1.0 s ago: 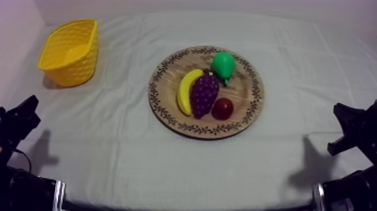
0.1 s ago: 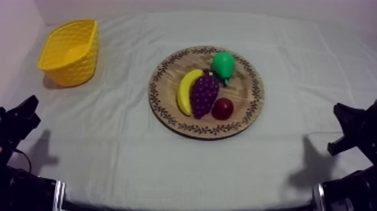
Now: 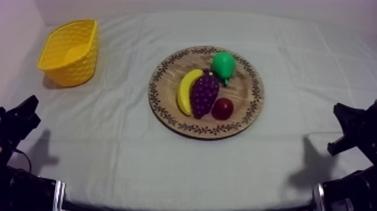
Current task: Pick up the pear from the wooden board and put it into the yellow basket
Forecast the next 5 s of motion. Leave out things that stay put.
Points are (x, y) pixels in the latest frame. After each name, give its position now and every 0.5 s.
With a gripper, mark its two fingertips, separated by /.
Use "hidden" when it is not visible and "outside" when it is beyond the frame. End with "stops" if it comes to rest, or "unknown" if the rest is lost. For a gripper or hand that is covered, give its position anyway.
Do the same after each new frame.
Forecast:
green toy pear: (223, 66) (223, 66) (223, 66) (223, 66) (223, 66) (223, 66) (223, 66) (223, 66) (222, 68) (219, 62) (164, 10)
robot's left gripper: (37, 101)/(37, 101) (38, 102)/(38, 102) (16, 60)/(16, 60) outside outside (152, 1)/(197, 7) (191, 29)/(233, 36) (209, 45)/(245, 52) (205, 66)/(235, 73) (207, 61)/(230, 67) (154, 14)/(180, 16)

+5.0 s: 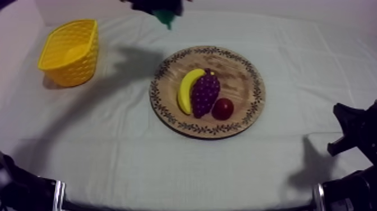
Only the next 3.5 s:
green toy pear: (164, 10) (84, 12) (61, 25) (75, 46) (81, 55) stops
robot's left gripper: (154, 14)/(180, 16) (61, 7)/(84, 3) (41, 29)/(68, 26) (28, 28)/(52, 25) (16, 23)/(25, 20) (20, 69)/(21, 69) (38, 104)/(38, 104) (38, 103)/(38, 103)

